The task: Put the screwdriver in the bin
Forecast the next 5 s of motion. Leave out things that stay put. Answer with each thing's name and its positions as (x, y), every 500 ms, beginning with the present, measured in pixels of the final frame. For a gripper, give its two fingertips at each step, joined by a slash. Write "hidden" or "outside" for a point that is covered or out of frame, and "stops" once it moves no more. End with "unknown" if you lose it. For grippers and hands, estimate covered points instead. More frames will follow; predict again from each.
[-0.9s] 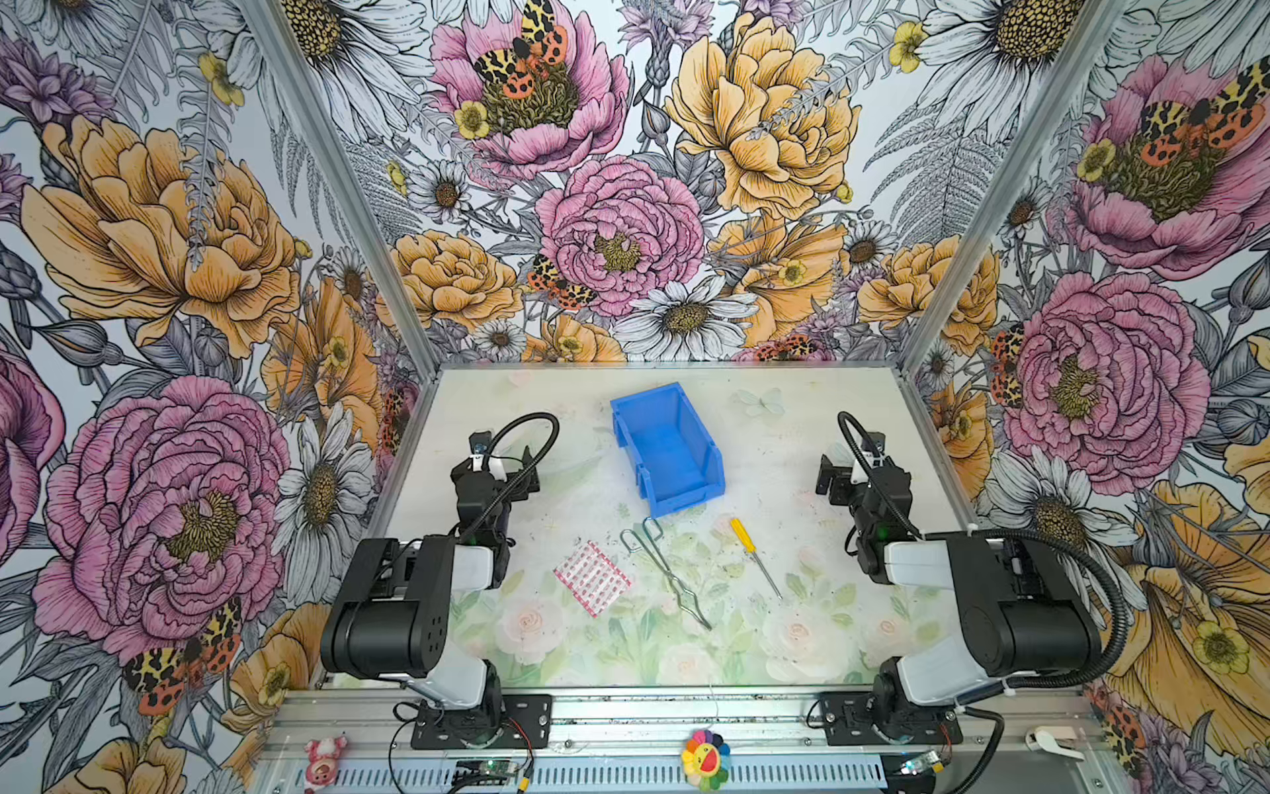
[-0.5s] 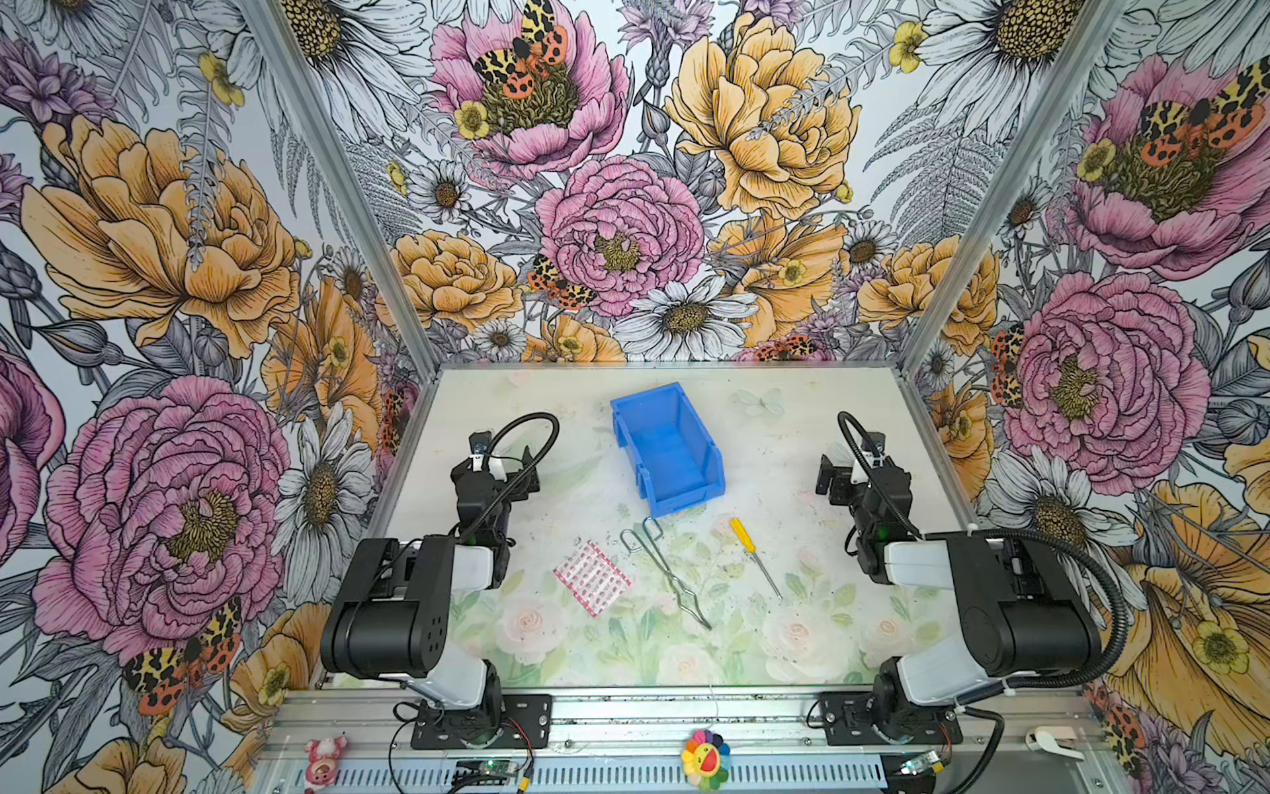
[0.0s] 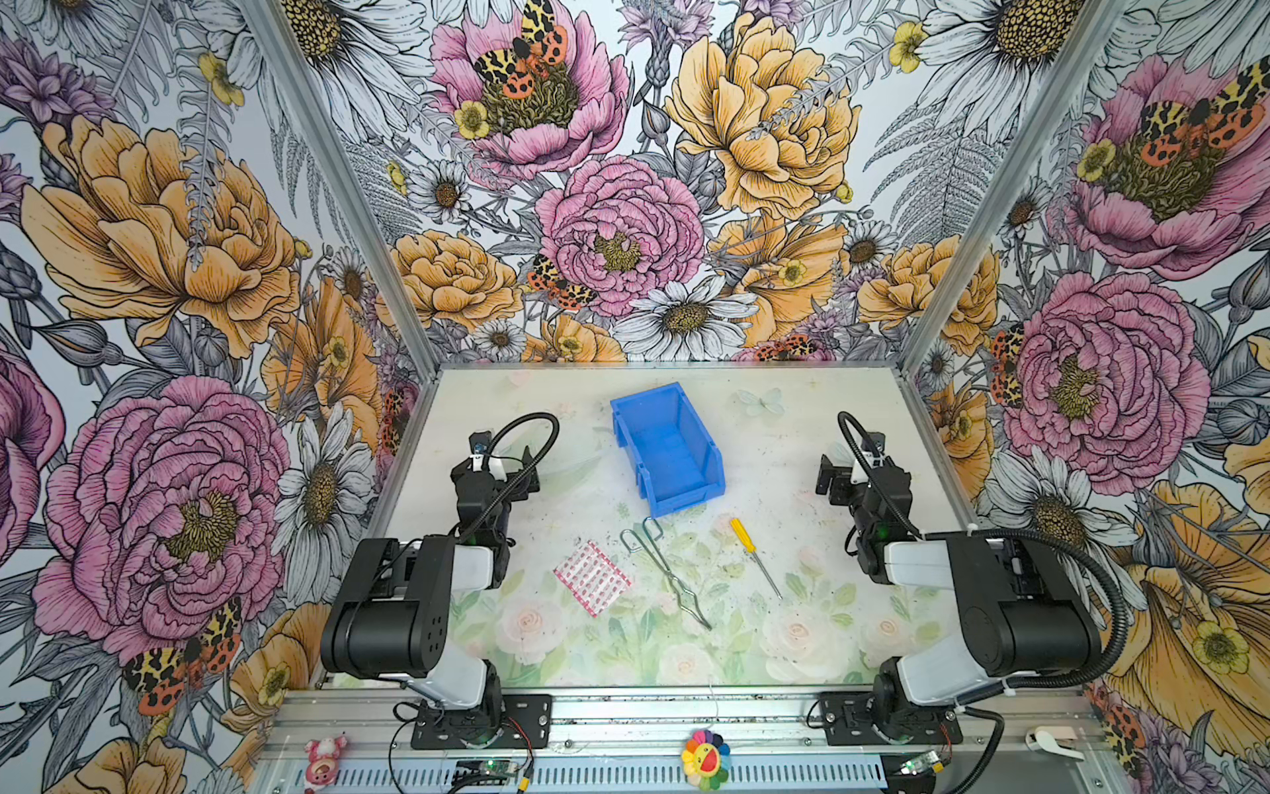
yellow-handled screwdriver: (752, 552) (752, 552) (752, 552) (752, 552) (752, 552) (735, 522) (713, 484) hidden hidden hidden (657, 461)
left gripper: (476, 455)/(528, 451) (468, 451)/(521, 446) (501, 459)/(542, 464) (556, 481)/(586, 494) (571, 490)/(597, 503) (569, 487)/(596, 501) (566, 483)/(594, 497) (565, 484)/(593, 498) stops
right gripper: (823, 459)/(873, 457) (833, 452)/(883, 450) (812, 479)/(847, 468) (753, 532)/(772, 514) (740, 542)/(755, 532) (724, 513)/(738, 506) (704, 478)/(718, 471) (682, 465)/(696, 459) (660, 459)/(672, 451) (649, 459)/(664, 449) (643, 450)/(662, 437)

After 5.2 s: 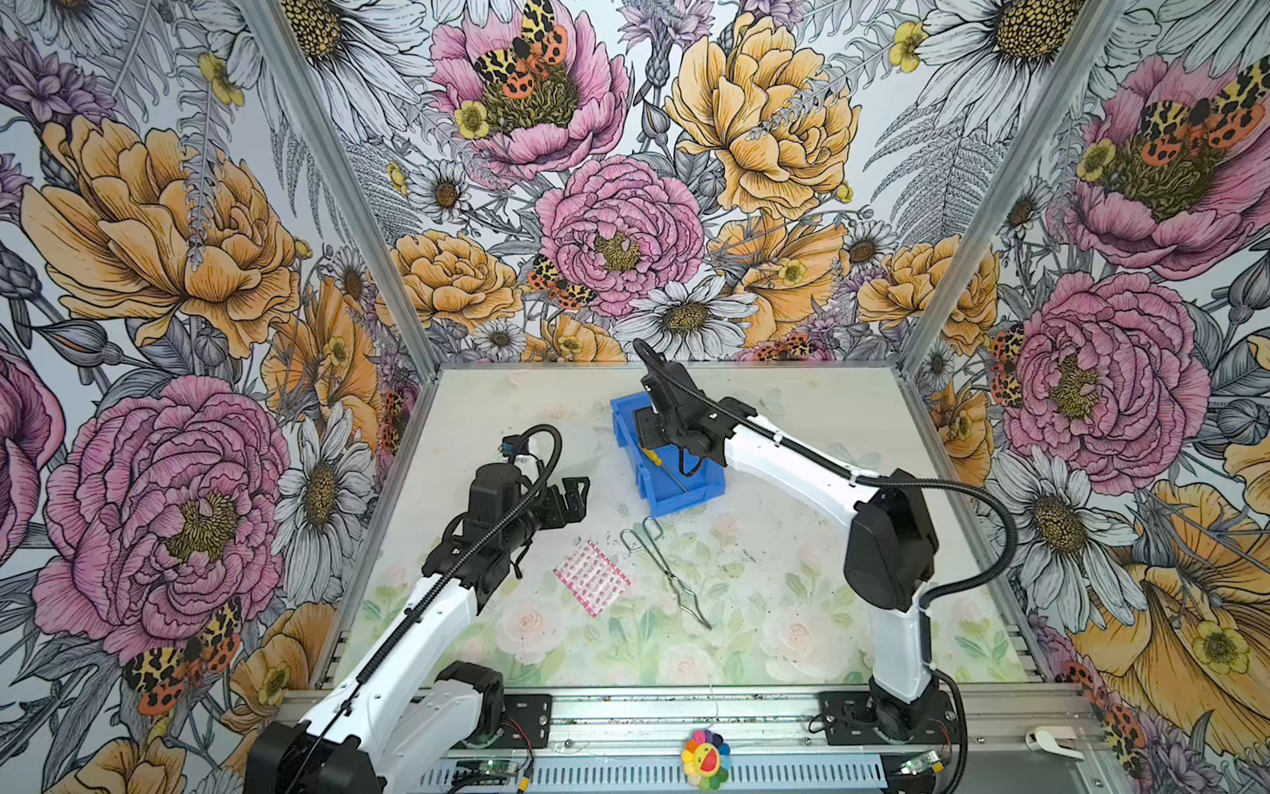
left gripper: (556, 492)/(583, 506) (504, 506)/(552, 512) (453, 520)/(521, 518) (446, 512)/(514, 505) (461, 483)/(521, 476) (470, 464)/(525, 459) (475, 464)/(529, 459) stops
right gripper: (641, 443)/(661, 429) (715, 469)/(746, 457) (790, 496)/(831, 485) (827, 495)/(876, 488) (830, 483)/(881, 477) (828, 481)/(878, 475) (829, 484)/(879, 478) (829, 477)/(879, 474) (824, 465)/(874, 463) stops

